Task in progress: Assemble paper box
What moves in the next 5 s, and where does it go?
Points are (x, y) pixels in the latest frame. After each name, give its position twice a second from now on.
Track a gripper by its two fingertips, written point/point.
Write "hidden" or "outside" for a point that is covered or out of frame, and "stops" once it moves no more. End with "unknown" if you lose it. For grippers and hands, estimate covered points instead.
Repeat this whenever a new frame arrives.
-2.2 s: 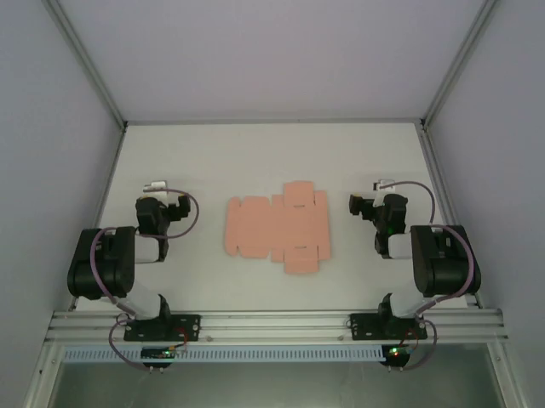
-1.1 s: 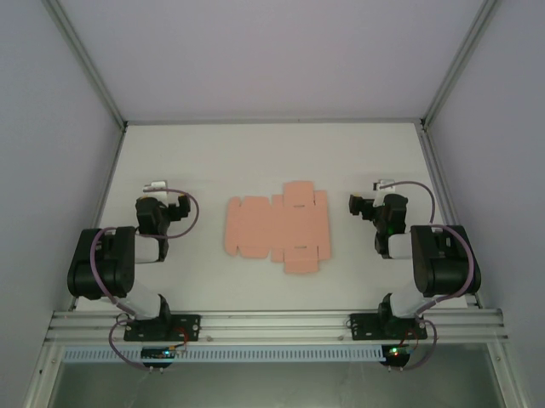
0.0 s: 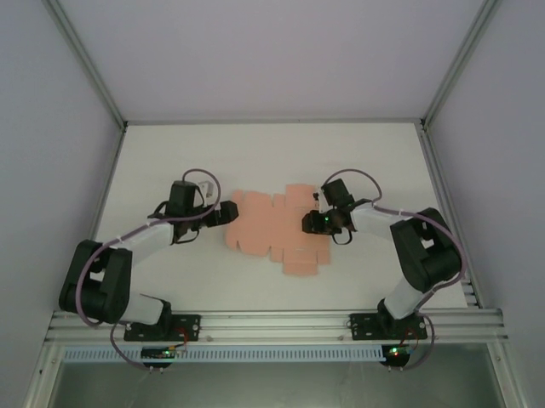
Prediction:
salmon-pink paper box: (280, 227) (278, 209) (277, 190) (277, 189) (277, 192) (277, 218) (275, 223) (273, 223) (272, 222) (278, 216) (280, 215)
robot's left gripper: (214, 212)/(236, 208) (241, 216)/(244, 215) (240, 187)/(240, 187) (234, 179)/(234, 179) (194, 197)/(218, 189) (203, 201)/(227, 194) (234, 168)/(253, 165) (252, 183)/(264, 180) (266, 178)/(270, 177) (241, 191)/(257, 188) (212, 206)/(235, 200)
robot's right gripper: (303, 224)/(312, 224) (299, 216)/(308, 217) (321, 195)/(338, 195) (323, 192)/(325, 192) (317, 201)/(317, 201) (309, 196)/(309, 196) (296, 186)/(296, 186) (295, 184)/(295, 184) (294, 186)/(294, 186) (300, 186)/(300, 186) (307, 187)/(307, 187)

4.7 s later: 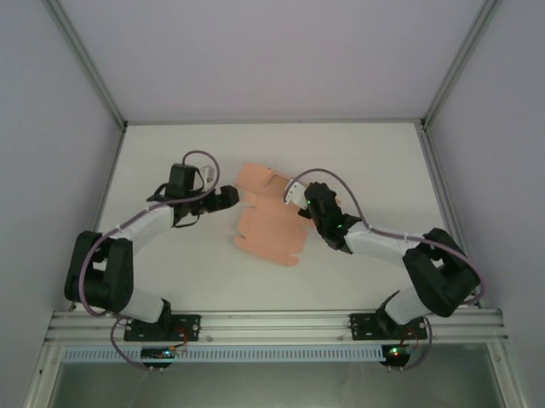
robot's left gripper: (216, 200)/(238, 194) (217, 202)/(239, 198) (231, 202)/(248, 202) (238, 198)/(246, 197) (249, 196)/(249, 196) (268, 211)/(269, 211) (268, 209)/(276, 217) (208, 178)/(234, 183) (191, 187)/(215, 180) (213, 193)/(230, 190) (245, 200)/(257, 205)
robot's right gripper: (308, 184)/(308, 184) (308, 188)/(308, 188) (313, 192)/(313, 192) (312, 191)/(312, 191) (314, 188)/(314, 188) (313, 190)/(313, 190) (309, 193)/(309, 193) (303, 177)/(303, 177) (286, 177)/(286, 177) (289, 181)/(289, 181) (293, 184)/(293, 184)

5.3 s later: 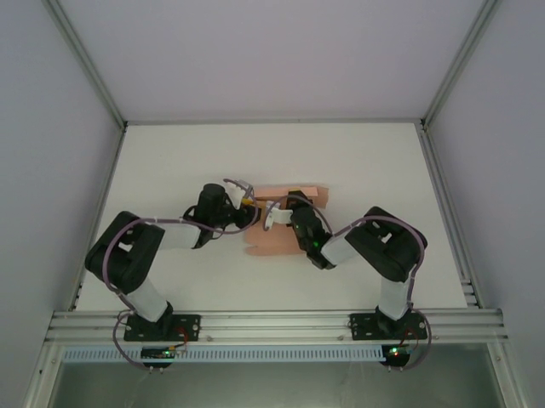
salmon-pink paper box: (281, 218) (283, 218) (282, 217) (279, 216) (278, 216) (270, 212) (268, 214) (265, 215) (261, 215) stops
robot's left gripper: (254, 201)/(262, 205) (257, 196)/(261, 198) (258, 194)/(259, 194) (251, 191)/(256, 192) (255, 191)/(255, 191) (245, 183)/(245, 183) (251, 188)/(252, 189) (245, 183)/(246, 183) (238, 193)/(238, 193) (235, 189)/(235, 189) (234, 189)/(235, 189)
robot's right gripper: (291, 189)/(291, 189) (294, 190)/(294, 190) (293, 190)/(293, 190) (290, 190)/(290, 190) (290, 190)/(290, 190) (304, 203)/(326, 182) (307, 201)/(312, 198) (305, 200)/(305, 200) (303, 195)/(326, 187) (299, 177)/(325, 172) (283, 184)/(308, 177)

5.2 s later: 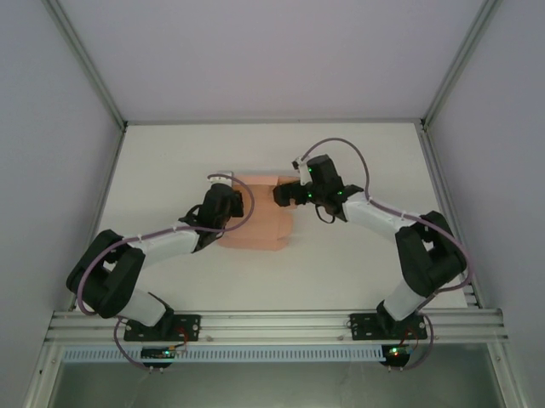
robot's right gripper: (276, 189)/(301, 181) (283, 185)/(311, 182) (307, 205)/(335, 204) (294, 194)/(320, 192) (305, 192)/(319, 192) (294, 204)/(310, 201) (278, 192)/(298, 191) (281, 188)/(308, 186) (316, 185)/(345, 178) (312, 184)/(334, 180) (278, 202)/(290, 192)

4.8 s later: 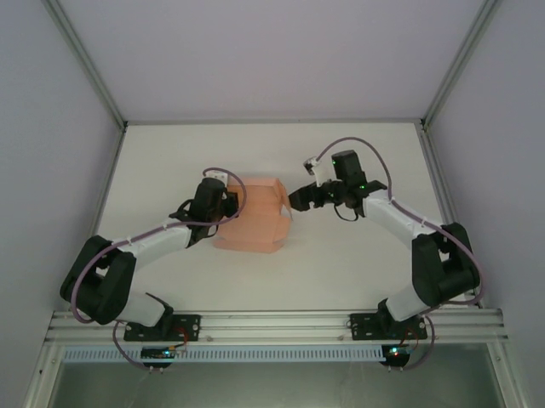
salmon-pink paper box: (254, 214) (255, 212) (271, 205) (272, 206) (272, 204) (273, 203) (273, 202) (266, 208) (247, 220) (254, 232) (262, 231)
robot's left gripper: (234, 193)/(234, 193) (234, 192)/(235, 192) (243, 191)/(244, 191) (246, 191)/(246, 191) (246, 190)/(247, 190) (250, 188)/(251, 188) (249, 191)/(249, 191) (247, 186)/(248, 186) (252, 189)/(253, 190) (260, 210)/(260, 213) (270, 191)/(269, 215)
robot's right gripper: (288, 196)/(303, 187) (271, 201)/(282, 193) (288, 181)/(289, 181) (289, 182)/(298, 181) (289, 177)/(291, 176) (296, 171)/(297, 171) (291, 175)/(298, 174) (270, 182)/(297, 169) (332, 187)/(363, 188) (348, 204)/(378, 210) (346, 205)/(375, 211)

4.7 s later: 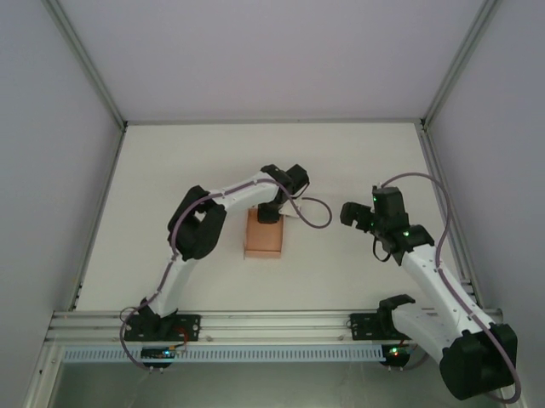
salmon-pink paper box: (262, 231) (262, 230) (262, 229) (264, 219) (267, 215) (270, 216) (270, 215) (272, 214) (269, 197) (267, 189) (267, 194)
robot's left gripper: (267, 204)/(266, 215) (274, 172)/(276, 202) (175, 160)/(209, 161) (157, 197)/(187, 187) (166, 194)/(195, 184) (203, 169)/(229, 177) (240, 183)/(251, 201) (243, 197)/(244, 197) (245, 170)/(245, 170) (251, 165)/(251, 165) (251, 183)/(252, 183)
robot's right gripper: (348, 207)/(378, 213) (340, 202)/(368, 204) (268, 200)/(282, 185) (269, 209)/(274, 204) (288, 231)/(298, 230) (286, 207)/(315, 194) (285, 192)/(295, 176) (294, 191)/(294, 191) (290, 173)/(291, 173) (289, 171)/(289, 171) (290, 181)/(290, 181)

